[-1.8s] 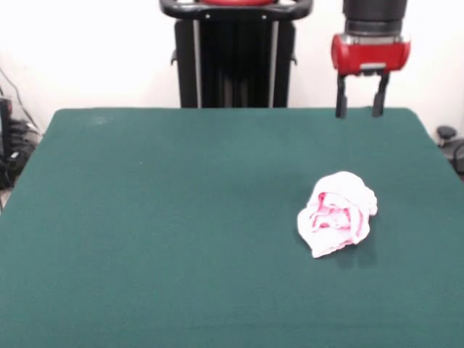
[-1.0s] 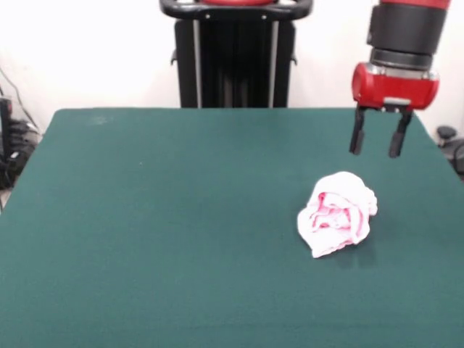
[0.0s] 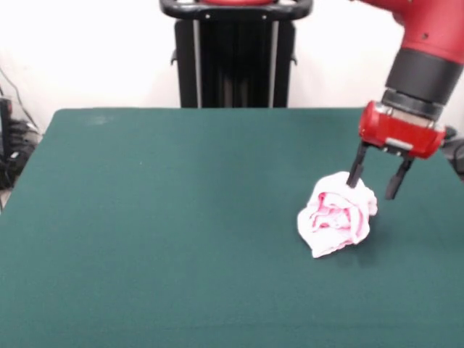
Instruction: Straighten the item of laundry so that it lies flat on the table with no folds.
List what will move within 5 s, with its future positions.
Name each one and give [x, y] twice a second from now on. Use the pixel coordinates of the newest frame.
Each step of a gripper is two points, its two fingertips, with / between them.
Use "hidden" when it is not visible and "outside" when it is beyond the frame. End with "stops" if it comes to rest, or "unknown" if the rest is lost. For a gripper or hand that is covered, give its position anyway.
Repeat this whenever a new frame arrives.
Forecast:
pink garment: [337, 213] [336, 209] [341, 211] [344, 212] [339, 201] [323, 165] [331, 149] [317, 167] [305, 183] [290, 177] [233, 170]
gripper: [386, 198]/[358, 189] [367, 203]/[343, 191] [368, 210]/[351, 201] [364, 200]/[364, 200] [345, 160]/[345, 160] [317, 121]/[317, 121] [334, 104]/[334, 104] [299, 144]/[299, 144] [313, 146]/[313, 146] [284, 140]/[284, 140] [189, 134]/[189, 134]

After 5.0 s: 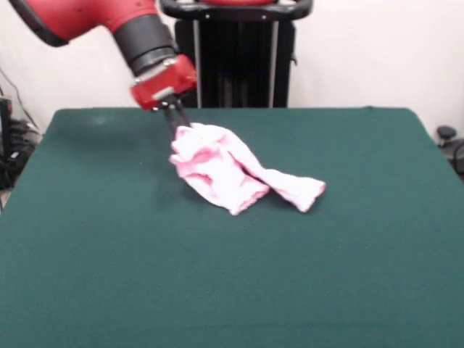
pink garment: [233, 170] [220, 164] [216, 165] [210, 166] stops
gripper: [196, 135]/[196, 135] [177, 129]/[177, 129] [177, 133]/[177, 133] [176, 129]/[155, 137] [175, 89]/[148, 95] [286, 97]/[259, 101] [328, 127]/[302, 129] [262, 127]/[238, 124] [245, 133]/[221, 127] [256, 167]/[232, 161] [260, 176]/[236, 169]

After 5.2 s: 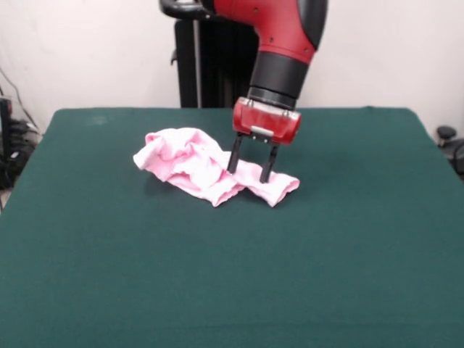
pink garment: [210, 166] [211, 167] [210, 168] [213, 168] [222, 165] [235, 159] [256, 159] [256, 161] [162, 138] [62, 105] [79, 95]
gripper: [261, 179]/[237, 172] [259, 186]/[235, 179] [250, 190]/[237, 188] [252, 189]/[252, 189] [274, 172]/[274, 172] [287, 148]/[287, 148] [293, 118]/[293, 118] [269, 88]/[269, 88] [148, 48]/[148, 48] outside outside

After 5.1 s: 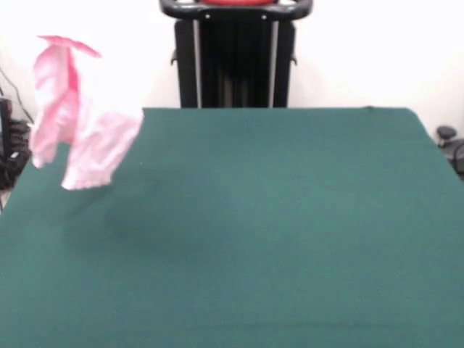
pink garment: [84, 94] [137, 144] [184, 194] [200, 207] [198, 198] [197, 180] [181, 157] [162, 138] [169, 145] [172, 153] [172, 161]
gripper: outside [134, 56]/[134, 56] [191, 117]/[191, 117] [229, 141]/[229, 141] [233, 128]/[233, 128] [220, 98]/[220, 98] [176, 70]/[176, 70] [158, 43]/[158, 43] [173, 57]/[173, 57] [180, 81]/[180, 81] [181, 100]/[181, 100]

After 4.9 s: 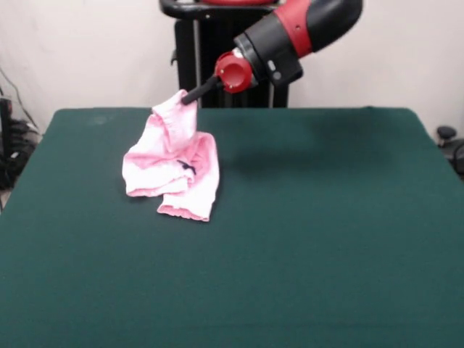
gripper: [181, 99]/[181, 99] [175, 100]/[175, 100] [173, 90]/[173, 90] [172, 85]/[173, 83] [168, 62]/[172, 60] [168, 30]/[174, 31] [159, 89]/[156, 79] [183, 119]/[168, 109] [199, 117]/[177, 108] [211, 127]/[185, 117] [203, 164]/[179, 154]

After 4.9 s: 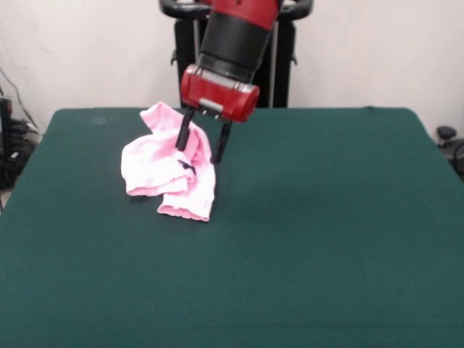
pink garment: [171, 161] [171, 161] [175, 162] [181, 163] [188, 167] [188, 170] [182, 173] [175, 176] [141, 170] [121, 167] [120, 167]
gripper: [212, 159]/[187, 149] [187, 170]/[165, 160] [197, 177]/[176, 168] [198, 180]/[182, 175] [201, 177]/[201, 177] [195, 171]/[195, 171] [182, 171]/[181, 170] [173, 176]/[172, 176] [121, 167]/[120, 167] [82, 160]/[81, 160] [102, 169]/[101, 169]

